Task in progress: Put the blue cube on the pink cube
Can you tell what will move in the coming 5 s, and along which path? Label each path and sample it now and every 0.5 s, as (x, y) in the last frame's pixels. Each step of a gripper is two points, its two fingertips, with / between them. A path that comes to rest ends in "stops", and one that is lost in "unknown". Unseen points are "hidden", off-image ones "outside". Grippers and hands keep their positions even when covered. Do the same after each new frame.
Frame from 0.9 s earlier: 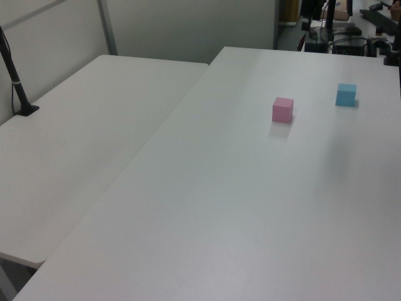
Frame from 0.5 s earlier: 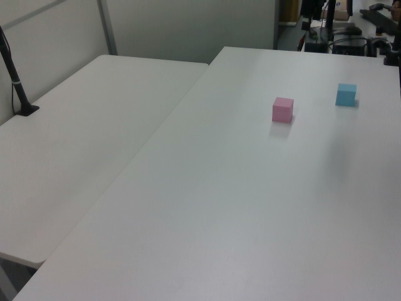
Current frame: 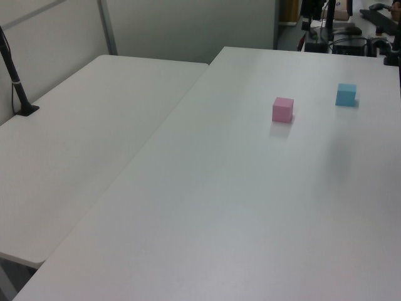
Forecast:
blue cube: (346, 95) (346, 95) (346, 95) (346, 95) (346, 95) (346, 95) (345, 95) (330, 80) (302, 76) (287, 89) (285, 94)
black robot gripper: (305, 30)/(308, 26) (316, 32)/(317, 28) (348, 42)/(347, 35) (352, 66)/(351, 56) (350, 82)/(350, 70) (347, 90)/(348, 79) (345, 95)/(346, 87) (329, 81)/(331, 75) (300, 77)/(304, 71) (285, 91)/(290, 84) (282, 95)/(289, 86)

